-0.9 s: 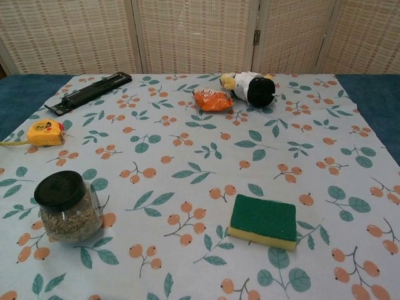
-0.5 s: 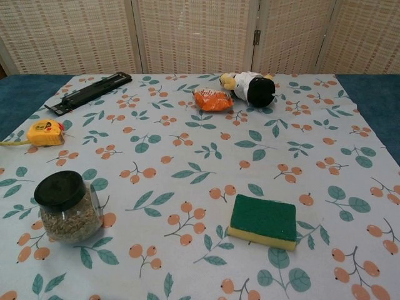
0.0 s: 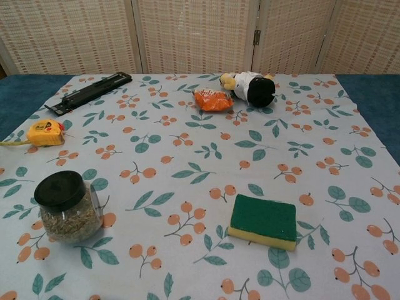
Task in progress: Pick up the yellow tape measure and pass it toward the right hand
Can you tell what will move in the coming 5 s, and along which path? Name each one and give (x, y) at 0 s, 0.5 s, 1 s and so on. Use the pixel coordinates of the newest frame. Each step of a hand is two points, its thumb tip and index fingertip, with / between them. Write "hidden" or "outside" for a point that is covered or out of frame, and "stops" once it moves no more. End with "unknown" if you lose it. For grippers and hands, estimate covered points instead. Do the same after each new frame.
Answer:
yellow tape measure: (46, 133) (46, 133) (46, 133) (46, 133) (46, 133) (47, 133) (81, 119) (131, 97) (155, 93) (167, 88) (174, 87)
left robot hand: outside (12, 132)/(36, 70) (39, 141)/(56, 96) (44, 145)/(59, 110) (46, 146)/(56, 118) (49, 145)/(57, 121) (83, 131)/(90, 104) (132, 111)/(139, 82) (159, 106)/(161, 76) (171, 99)/(171, 69) (180, 98)/(179, 67)
right robot hand: outside outside outside outside outside outside outside (355, 94)/(342, 11) (270, 86)/(266, 11) (223, 86)/(222, 14) (205, 84)/(205, 11)

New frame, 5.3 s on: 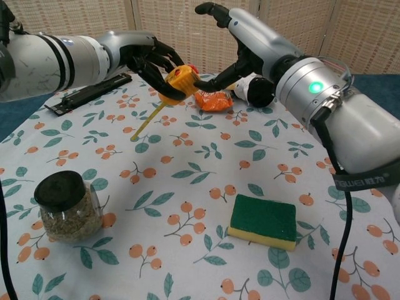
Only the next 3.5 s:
yellow tape measure: (179, 86) (184, 89) (182, 88) (179, 86) (177, 79) (173, 76) (157, 80) (133, 89)
left robot hand: (185, 97)/(184, 66) (189, 100)/(189, 69) (187, 99)/(186, 68) (184, 97)/(182, 66) (182, 91)/(179, 60) (178, 87)/(175, 56) (162, 92)/(160, 61) (137, 101)/(137, 72)
right robot hand: (194, 84)/(196, 10) (194, 86)/(194, 12) (200, 75)/(202, 7) (210, 59)/(210, 16) (210, 58)/(209, 44) (209, 55)/(210, 50) (227, 43)/(228, 37) (260, 20)/(261, 13)

